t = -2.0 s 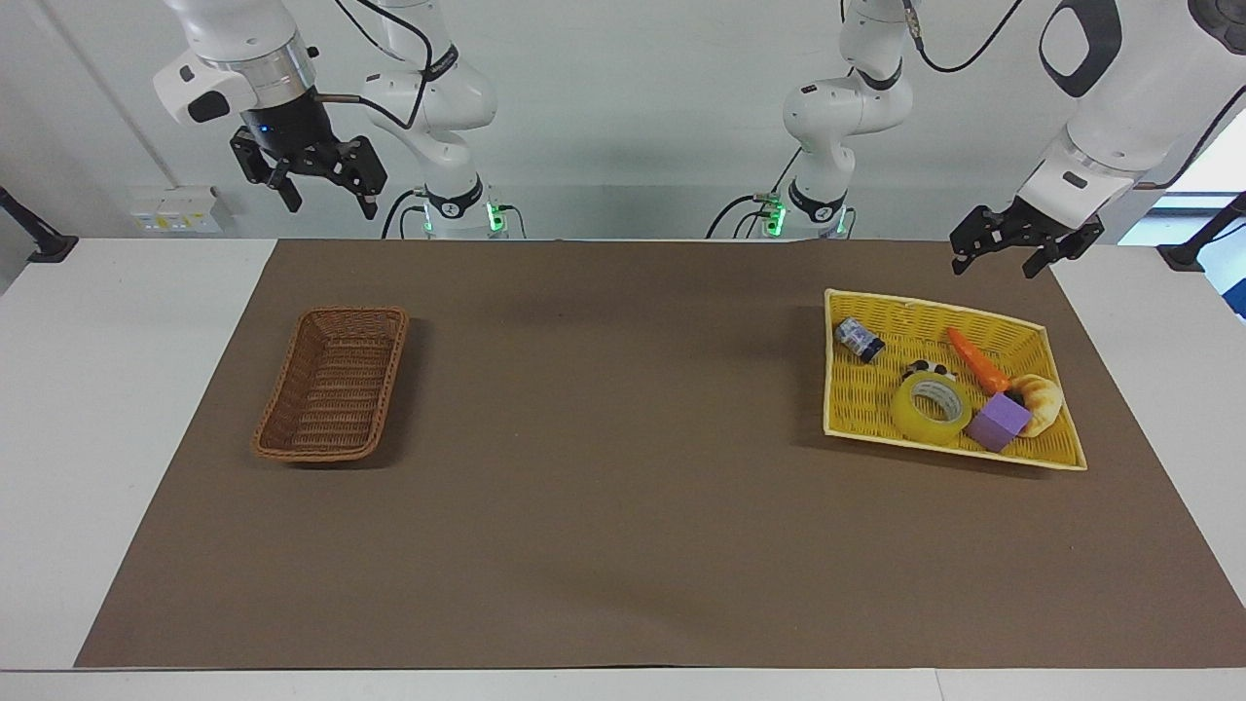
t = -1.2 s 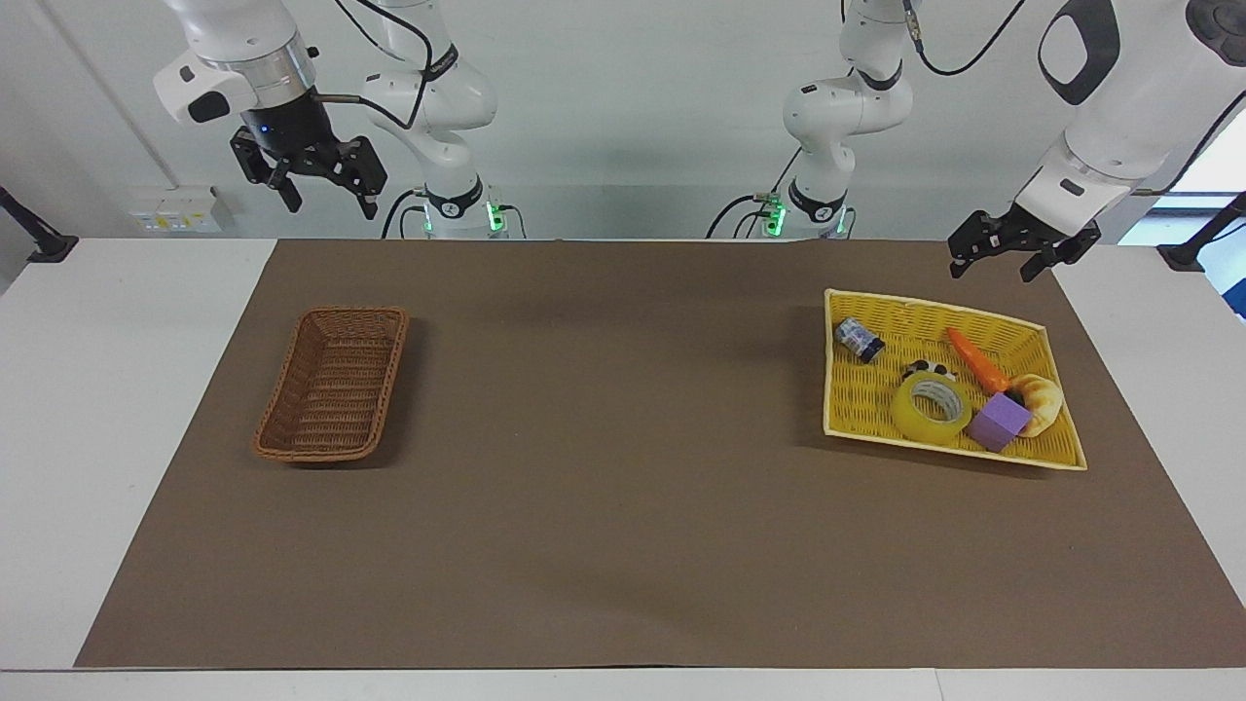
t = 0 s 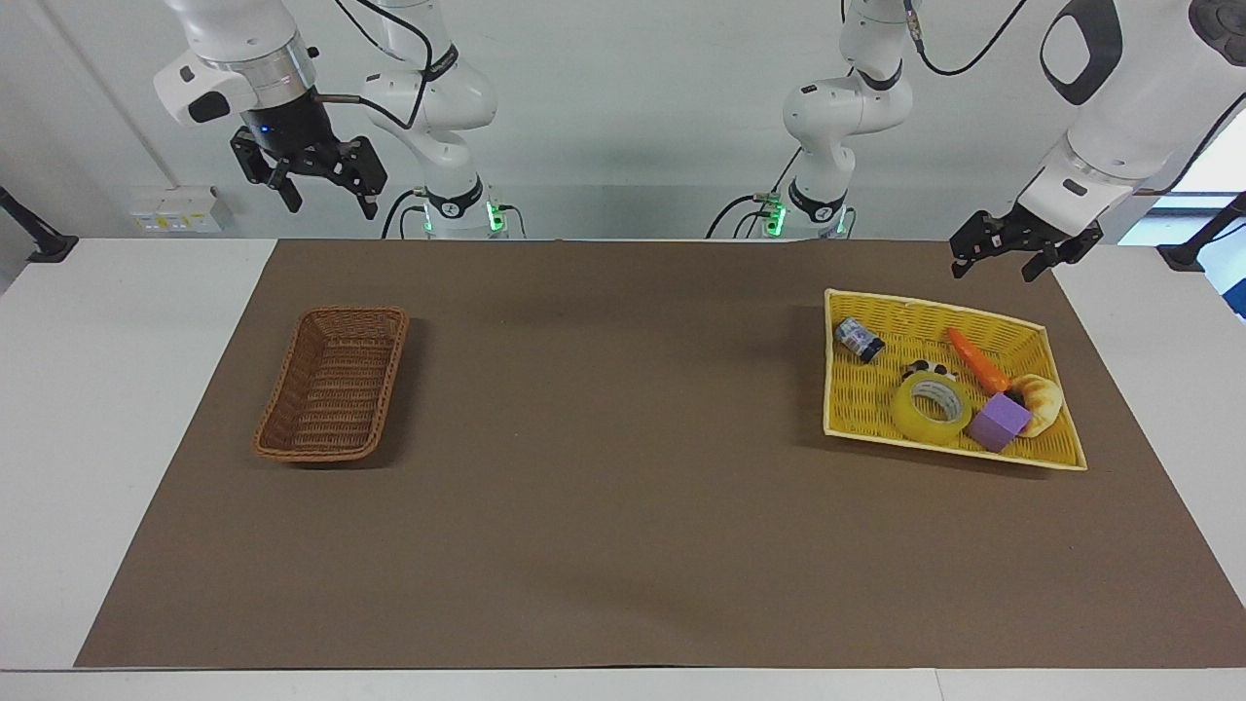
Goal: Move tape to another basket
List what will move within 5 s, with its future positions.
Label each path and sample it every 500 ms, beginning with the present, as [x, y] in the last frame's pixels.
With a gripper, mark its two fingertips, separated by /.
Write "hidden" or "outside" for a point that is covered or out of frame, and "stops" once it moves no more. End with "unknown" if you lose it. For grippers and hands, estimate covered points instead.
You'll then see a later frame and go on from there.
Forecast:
robot's left gripper: [959, 274]/[1024, 276] [961, 270]/[1027, 272] [960, 266]/[1028, 274] [947, 288]/[1013, 300] [935, 329]/[996, 340] [926, 363]/[982, 374] [939, 382]/[971, 380] [936, 390]/[963, 387] [931, 399]/[956, 396] [937, 404]/[961, 399] [939, 403]/[949, 401]

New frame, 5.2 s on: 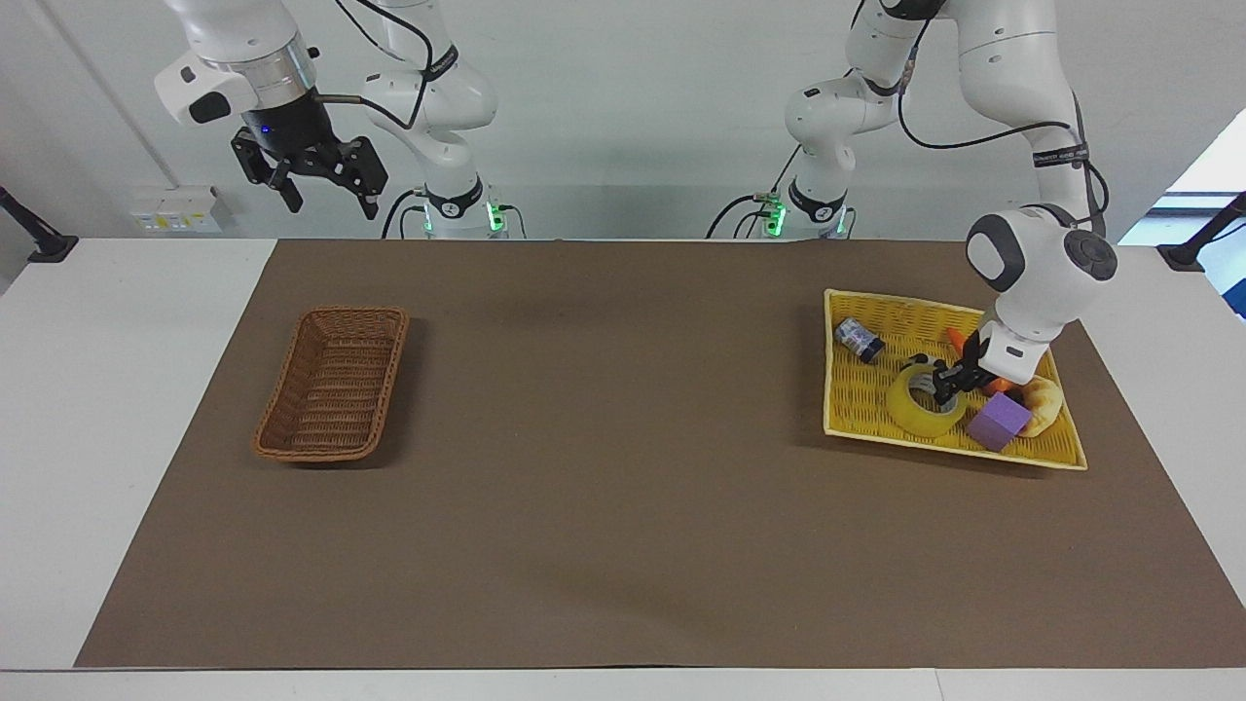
yellow tape roll: [925, 401] [940, 397] [875, 385] [784, 367] [679, 337] [608, 317] [588, 314] [583, 318] [582, 323] [546, 338] [435, 375]
robot's left gripper: [939, 403]/[949, 401] [956, 399]/[966, 397] [917, 393]/[929, 393] [797, 377]/[809, 378] [692, 351]/[704, 353] [623, 323]/[635, 325] [603, 325]/[615, 327] [601, 328]/[614, 331] [601, 323]/[631, 328] [627, 323]/[677, 330] [751, 354]/[801, 355]
robot's right gripper: [300, 207]/[370, 214] [301, 207]/[371, 214] [330, 226]/[399, 226] [431, 260]/[497, 254] [508, 295]/[567, 289] [545, 319]/[598, 314] [546, 323]/[596, 317] [555, 327]/[589, 323] [569, 329]/[581, 328] [547, 341]/[547, 341] [419, 380]/[419, 380]

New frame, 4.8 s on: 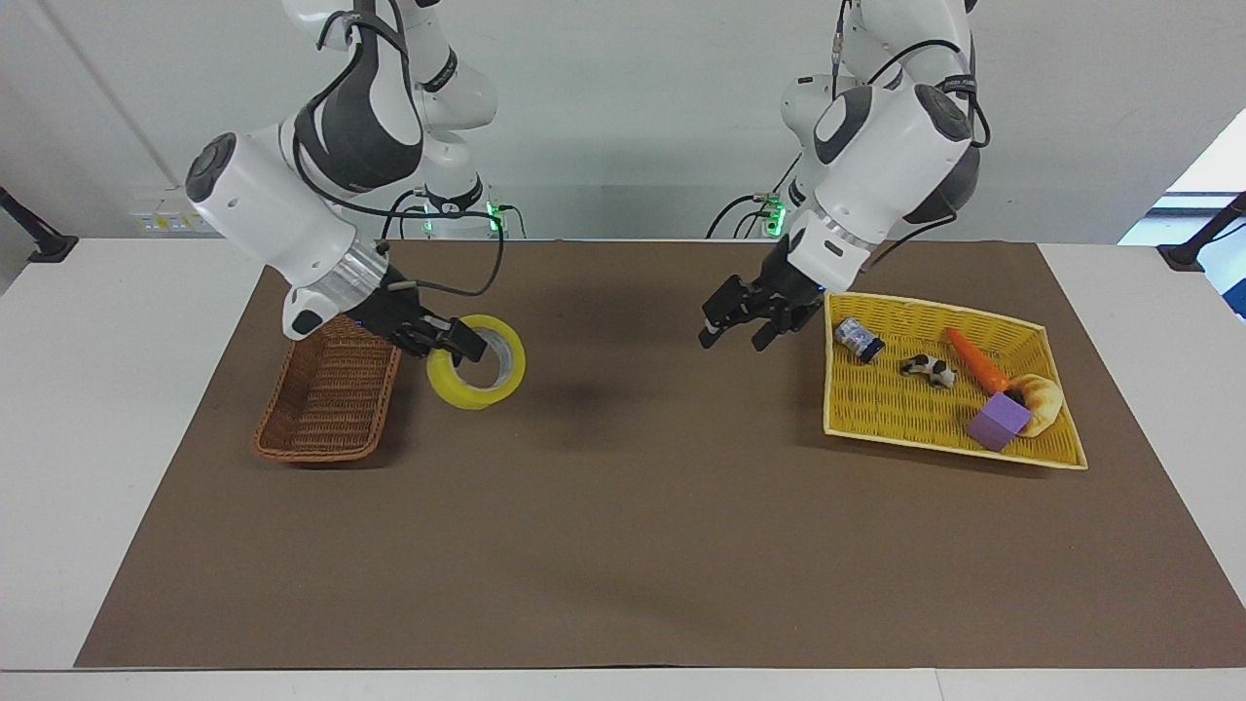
yellow tape roll: [475, 362] [362, 394] [348, 374] [344, 365] [340, 367] [333, 368] stops
robot's left gripper: [709, 345]/[758, 348] [850, 361]/[904, 366] [923, 334]/[989, 335] [946, 294]/[1014, 292] [947, 294]/[1015, 292] [949, 294]/[1017, 292] [993, 294]/[1058, 286] [986, 293]/[1051, 287] [959, 257]/[1026, 257] [973, 257]/[1039, 256] [973, 257]/[1039, 256]
robot's right gripper: [462, 367]/[462, 367] [344, 400]/[344, 400] [340, 375]/[340, 375] [335, 366]/[339, 366] [329, 366]/[351, 367] [290, 365]/[333, 367] [275, 373]/[329, 374] [329, 333]/[392, 338] [353, 266]/[420, 273] [327, 225]/[398, 233] [317, 202]/[390, 209]

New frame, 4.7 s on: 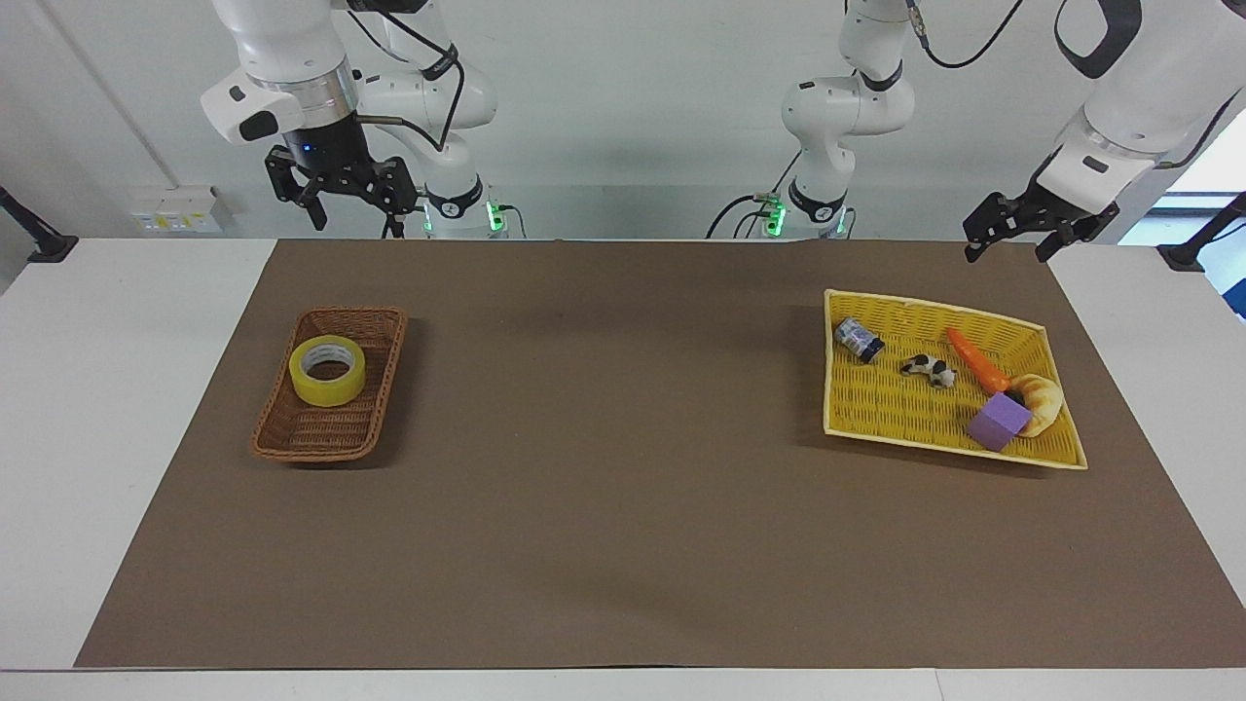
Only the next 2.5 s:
robot's right gripper: [325, 224]/[396, 232] [310, 198]/[383, 203] [299, 200]/[373, 202] stops

